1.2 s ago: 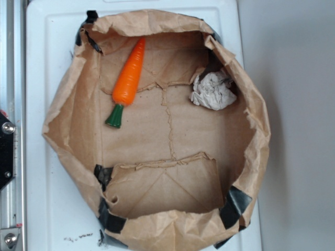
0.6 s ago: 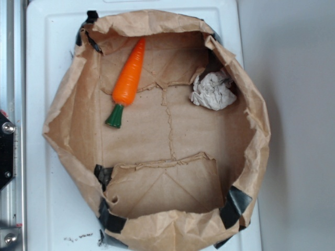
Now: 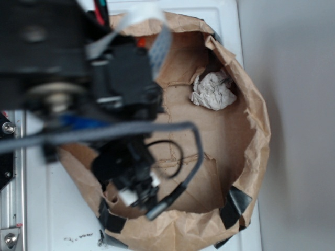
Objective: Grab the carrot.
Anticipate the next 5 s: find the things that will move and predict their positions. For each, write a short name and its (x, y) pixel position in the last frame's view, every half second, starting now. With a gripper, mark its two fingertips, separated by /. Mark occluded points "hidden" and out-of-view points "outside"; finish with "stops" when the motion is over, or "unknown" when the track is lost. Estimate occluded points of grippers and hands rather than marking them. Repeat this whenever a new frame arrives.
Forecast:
orange toy carrot: (127, 83) (127, 83) (127, 83) (127, 83) (127, 82) (126, 81) (127, 83) (129, 87) (129, 88) (128, 81) (116, 127)
black robot gripper: (67, 140)/(127, 195) (97, 92)/(150, 139) (97, 91)/(150, 138) (112, 90)/(164, 132) (115, 83)/(165, 120) (113, 74)/(160, 106) (111, 73)/(154, 101) (110, 83)/(146, 105) (114, 85)/(141, 102) (110, 77)/(140, 95) (97, 121)/(133, 145)

